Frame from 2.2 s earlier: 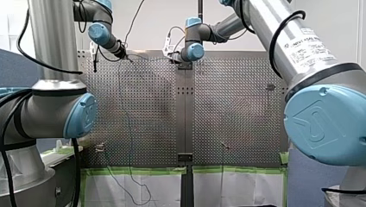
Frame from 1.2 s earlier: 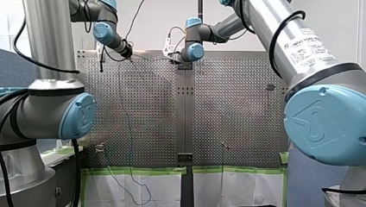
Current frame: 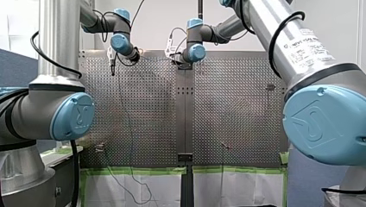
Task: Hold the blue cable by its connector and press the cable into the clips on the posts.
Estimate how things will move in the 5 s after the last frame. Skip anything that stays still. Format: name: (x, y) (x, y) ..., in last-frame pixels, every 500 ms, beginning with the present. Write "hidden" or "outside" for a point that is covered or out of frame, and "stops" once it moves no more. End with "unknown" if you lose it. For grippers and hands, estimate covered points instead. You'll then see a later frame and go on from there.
blue cable: (127, 117) (126, 117) (126, 117) (127, 117) (125, 118) (125, 118) (128, 118) (130, 118) (134, 119) (139, 120) (143, 121)
robot's left gripper: (137, 56) (137, 57) (137, 59) (139, 66) (144, 78) (148, 90) (151, 95) (156, 110) (164, 119) (170, 132) (172, 142)
robot's right gripper: (174, 59) (174, 59) (173, 60) (176, 69) (182, 82) (184, 92) (188, 100) (195, 108) (201, 126) (211, 151) (222, 161)

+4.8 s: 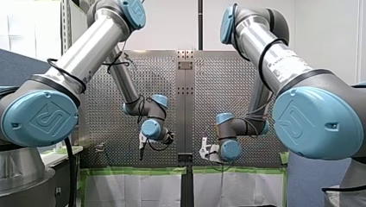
blue cable: (142, 121) (145, 122) (149, 122) (151, 122) (152, 122) (154, 122) (155, 122) stops
robot's left gripper: (171, 139) (176, 149) (187, 155) (199, 161) (206, 151) (212, 156) (217, 144) (218, 147) (220, 152) (218, 151) (214, 148)
robot's right gripper: (218, 158) (230, 163) (239, 156) (245, 152) (250, 151) (251, 154) (256, 151) (264, 149) (263, 148) stops

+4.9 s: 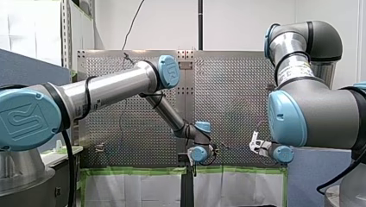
robot's left gripper: (215, 149) (211, 143) (213, 150) (210, 148) (206, 146) (208, 147) (219, 150) (226, 151) stops
robot's right gripper: (262, 147) (264, 145) (263, 145) (266, 143) stops

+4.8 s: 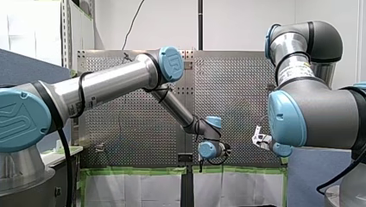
robot's left gripper: (228, 149) (225, 144) (220, 135) (215, 132) (211, 126) (206, 116) (199, 110) (190, 105) (183, 103) stops
robot's right gripper: (266, 140) (266, 140) (267, 140) (267, 140) (268, 141) (268, 141) (267, 138) (265, 126) (260, 113) stops

